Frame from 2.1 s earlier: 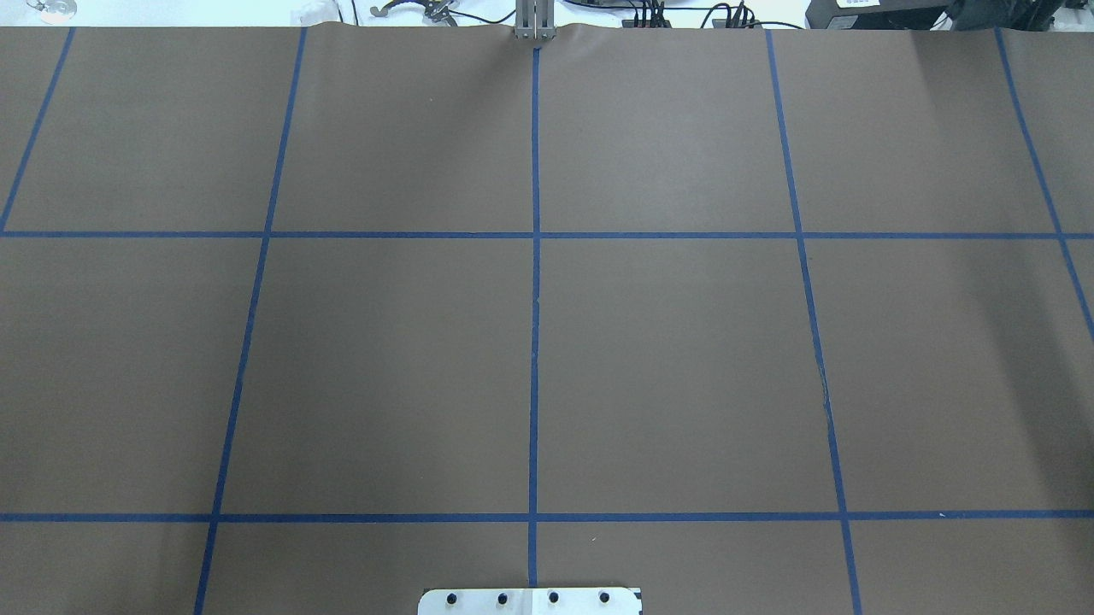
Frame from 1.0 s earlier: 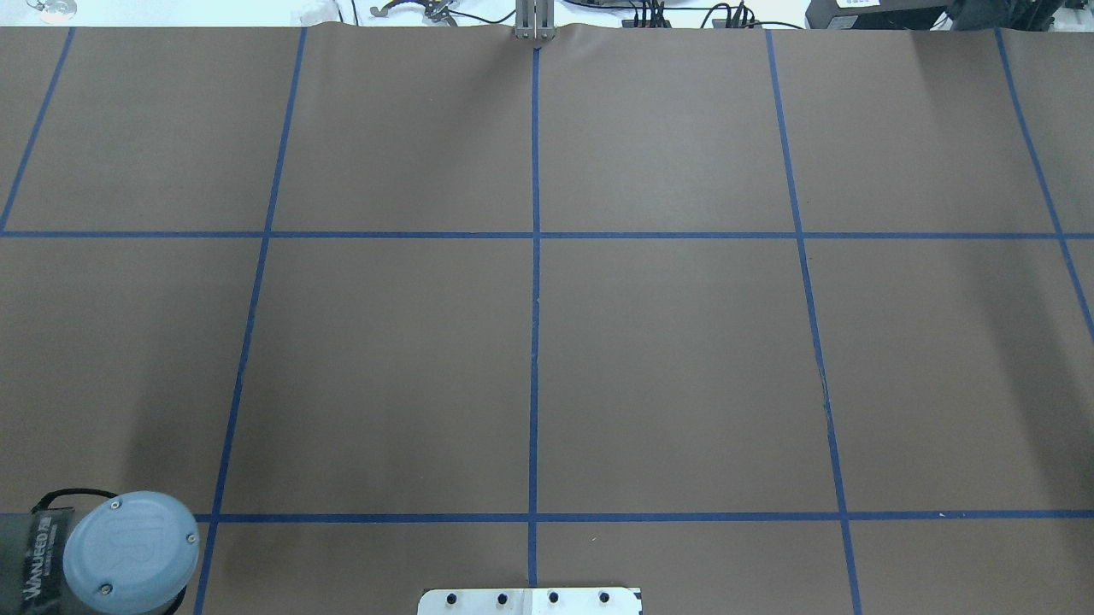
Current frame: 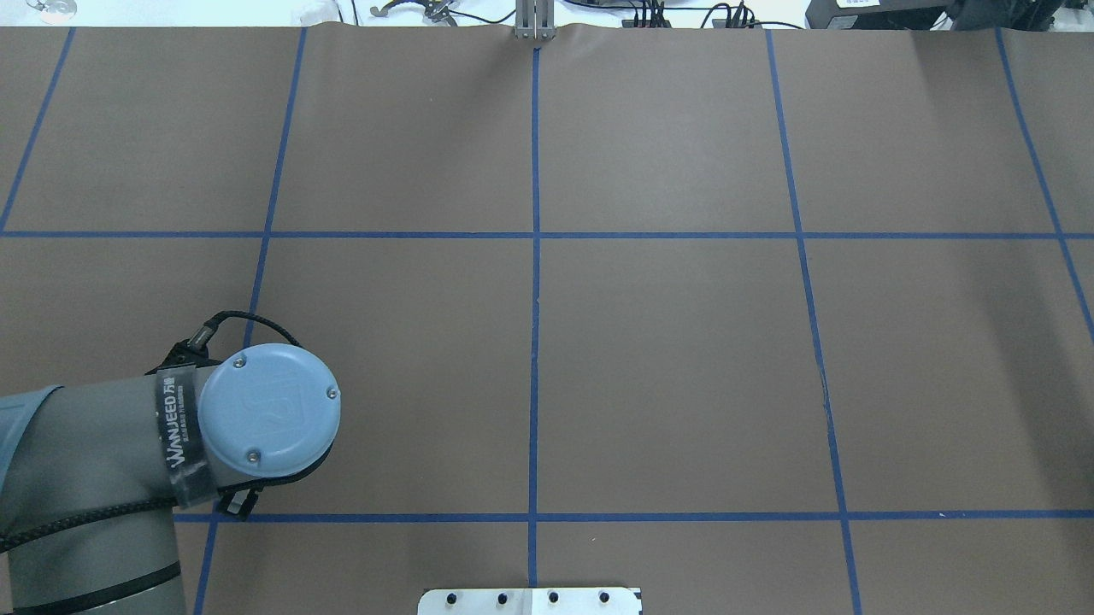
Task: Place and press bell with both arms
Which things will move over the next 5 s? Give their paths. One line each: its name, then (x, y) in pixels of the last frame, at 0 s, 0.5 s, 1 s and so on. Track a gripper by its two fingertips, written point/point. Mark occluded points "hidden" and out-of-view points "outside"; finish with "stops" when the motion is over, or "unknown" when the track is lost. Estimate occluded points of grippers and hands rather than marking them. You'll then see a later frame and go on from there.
light blue bell: hidden hidden (404, 283) (456, 277) (507, 270) (540, 274) (566, 282) (570, 286) (573, 295) (574, 306) (574, 307)
left gripper: (231, 434)/(273, 393) (304, 362)/(354, 336) (377, 292)/(433, 280) (431, 281)/(482, 279) (484, 269)/(530, 279) (518, 272)/(562, 285) (544, 279)/(587, 294) (548, 283)/(591, 298) (548, 285)/(597, 302) (542, 281)/(605, 303) (530, 261)/(600, 284)

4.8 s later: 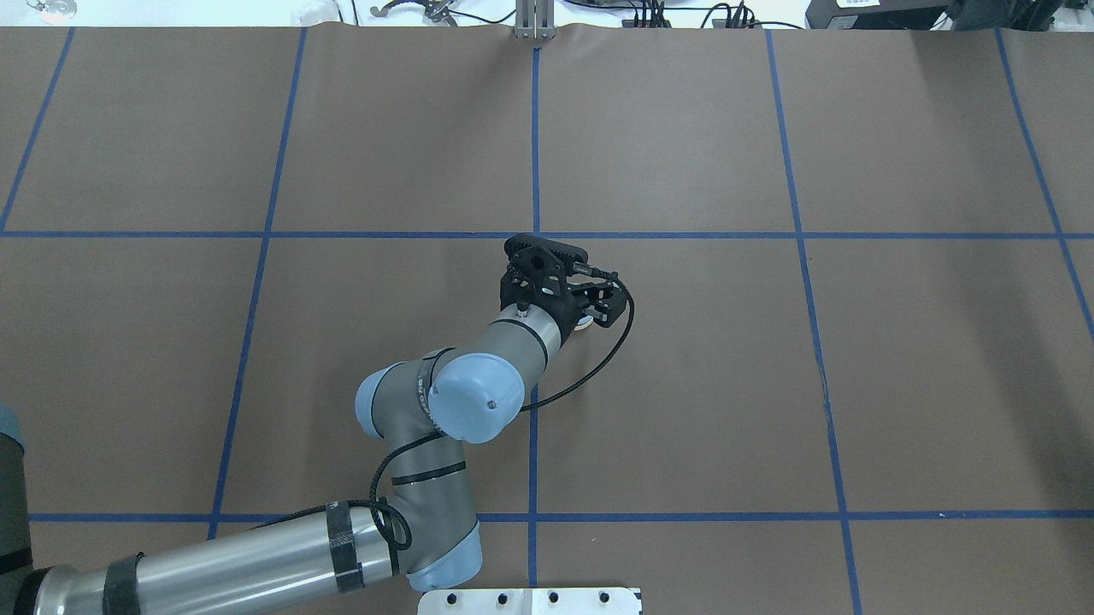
left gripper: (540, 277)/(609, 301) (513, 234)/(584, 255) (385, 194)/(452, 215) (241, 153)/(303, 176) (86, 133)/(140, 151) (0, 130)/(50, 143) outside outside outside outside outside
right gripper: outside outside outside (778, 205)/(856, 222) (717, 229)/(777, 242) (635, 257)/(664, 263) (592, 271)/(599, 272) (582, 283)/(589, 284) (573, 295)/(580, 296) (575, 282)/(592, 286) (579, 262)/(609, 269)

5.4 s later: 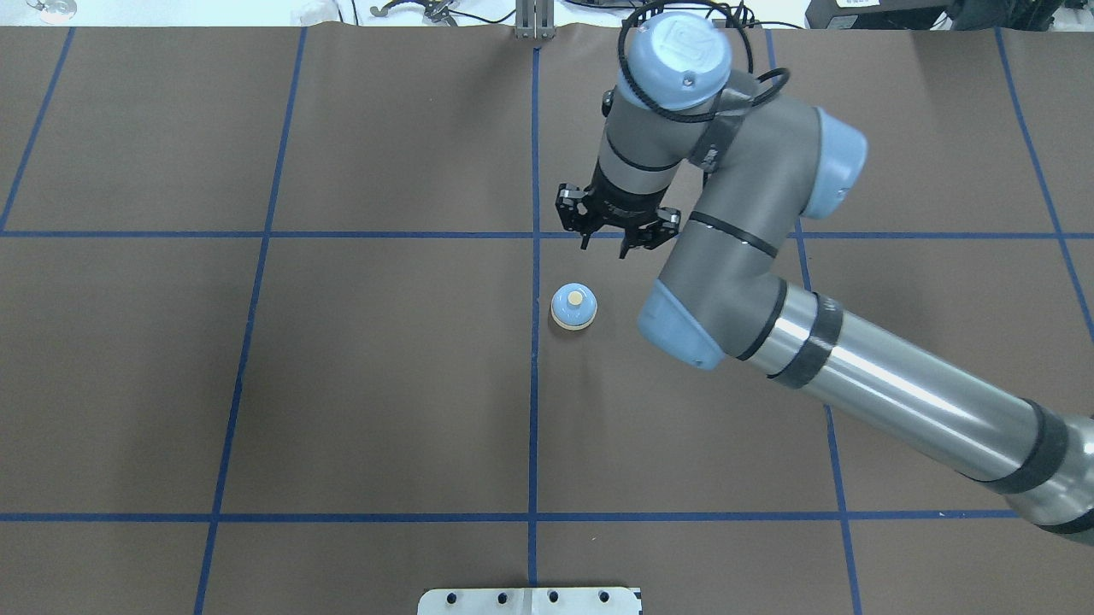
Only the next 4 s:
right gripper: (583, 248)/(622, 256) (762, 235)/(807, 247) (941, 222)/(993, 237) (1039, 215)/(1092, 232) outside outside outside outside outside

